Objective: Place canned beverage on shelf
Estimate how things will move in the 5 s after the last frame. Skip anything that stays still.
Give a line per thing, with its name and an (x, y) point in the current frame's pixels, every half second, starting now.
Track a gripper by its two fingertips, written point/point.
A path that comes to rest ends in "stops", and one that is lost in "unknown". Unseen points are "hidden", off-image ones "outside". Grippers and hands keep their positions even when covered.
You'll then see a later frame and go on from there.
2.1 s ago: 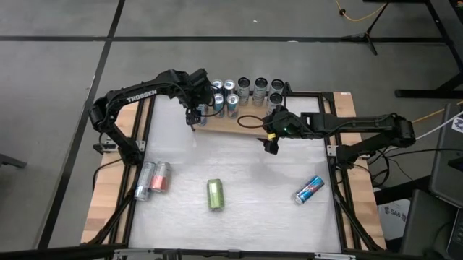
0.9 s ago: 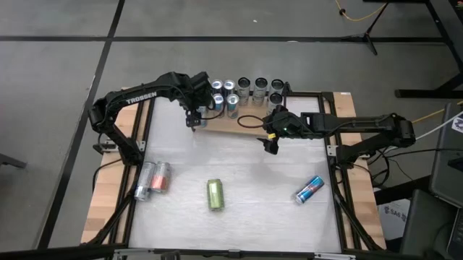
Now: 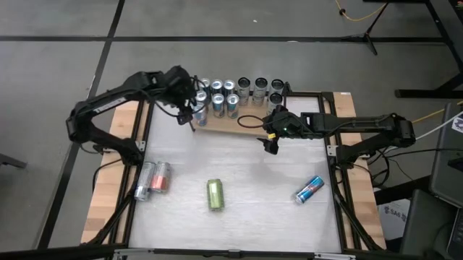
robot's left gripper: (190, 99)/(194, 111) (186, 110)/(191, 121) (198, 115)/(202, 126) (200, 120)/(204, 132) (201, 125)/(203, 137) (201, 129)/(203, 142) (205, 129)/(207, 142) (208, 132)/(210, 145) stops
robot's right gripper: (257, 138)/(263, 120) (257, 144)/(261, 126) (263, 154)/(271, 139) (269, 168)/(283, 160) (291, 183)/(309, 181) (296, 197)/(313, 193) (296, 200)/(317, 200) (297, 197)/(317, 197) (297, 195)/(317, 195) (295, 192)/(315, 194) (294, 193)/(313, 195)

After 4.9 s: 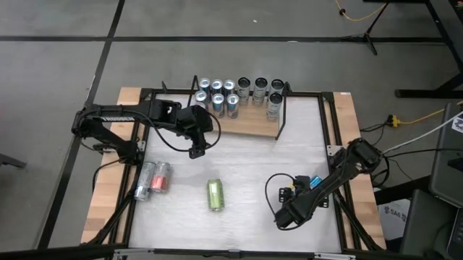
blue slim can with red logo: (309, 189) (308, 189) (308, 189) (308, 189) (307, 185) (295, 179) (278, 175) (261, 170) (248, 167) stops
robot's left gripper: (208, 132)/(210, 145) (209, 131)/(210, 145) (209, 131)/(210, 145) (209, 131)/(210, 145) (209, 131)/(210, 145) (209, 131)/(210, 145) (212, 134)/(213, 147) (213, 143)/(214, 156) stops
robot's right gripper: (294, 192)/(314, 194) (292, 194)/(311, 195) (294, 196)/(313, 199) (294, 196)/(313, 199) (295, 196)/(310, 196) (286, 193)/(299, 188) (263, 194)/(275, 188) (249, 190)/(259, 181) (245, 183)/(255, 174) (246, 187)/(255, 178) (246, 192)/(258, 178)

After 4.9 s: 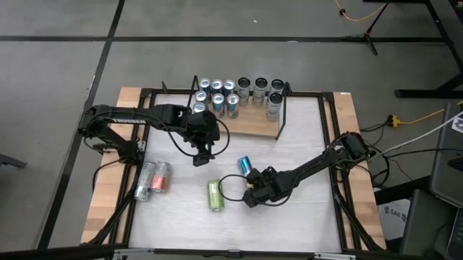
blue slim can with red logo: (248, 170) (248, 170) (247, 170) (243, 172) (239, 173) (237, 171) (225, 162) (209, 150) (205, 148) stops
robot's left gripper: (214, 145)/(215, 158) (208, 144)/(207, 157) (208, 144)/(207, 157) (208, 144)/(207, 157) (208, 144)/(207, 157) (205, 142)/(204, 155) (194, 132)/(192, 145) (190, 130)/(190, 143) (191, 129)/(191, 142) (191, 132)/(190, 145) (193, 134)/(191, 147)
robot's right gripper: (246, 191)/(257, 178) (247, 192)/(259, 180) (242, 182)/(256, 173) (241, 181)/(255, 171) (235, 183)/(248, 174) (235, 179)/(245, 174) (224, 172)/(232, 167) (207, 155)/(215, 146) (204, 154)/(211, 143) stops

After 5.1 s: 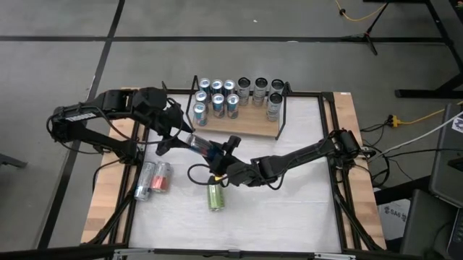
blue slim can with red logo: (203, 147) (203, 145) (201, 143) (200, 141) (200, 141) (200, 141) (205, 139) (210, 136) (215, 130) (219, 118) (216, 115)
robot's left gripper: (193, 134)/(191, 147) (194, 130)/(193, 143) (193, 131)/(192, 144) (194, 130)/(193, 143) (196, 129)/(195, 142) (196, 131)/(195, 141) (196, 131)/(195, 141) (199, 128)/(199, 139) (212, 123)/(212, 133) (219, 110)/(219, 120) (214, 105)/(213, 115)
robot's right gripper: (204, 152)/(210, 141) (203, 152)/(209, 141) (202, 149)/(209, 138) (200, 149)/(208, 137) (200, 149)/(208, 138) (200, 149)/(208, 138) (200, 150)/(210, 135) (213, 148)/(224, 131) (243, 141)/(252, 124) (257, 136)/(263, 119) (264, 134)/(270, 116)

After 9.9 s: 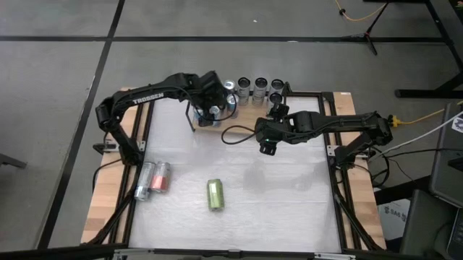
red and silver can: (161, 177) (161, 177) (161, 177) (161, 177) (161, 177) (161, 177) (164, 180) (167, 183) (170, 184) (177, 182) (194, 173)
robot's left gripper: (214, 103)/(215, 118) (198, 115)/(200, 130) (177, 133)/(180, 149) (153, 154)/(164, 164) (154, 166)/(167, 173) (155, 173)/(169, 178) (159, 176)/(172, 180) (164, 179)/(176, 182) (168, 178)/(180, 181) (176, 178)/(185, 180) (196, 171)/(201, 177)
robot's right gripper: (261, 134)/(267, 117) (261, 135)/(267, 117) (260, 137)/(266, 119) (249, 135)/(257, 118) (242, 133)/(251, 116) stops

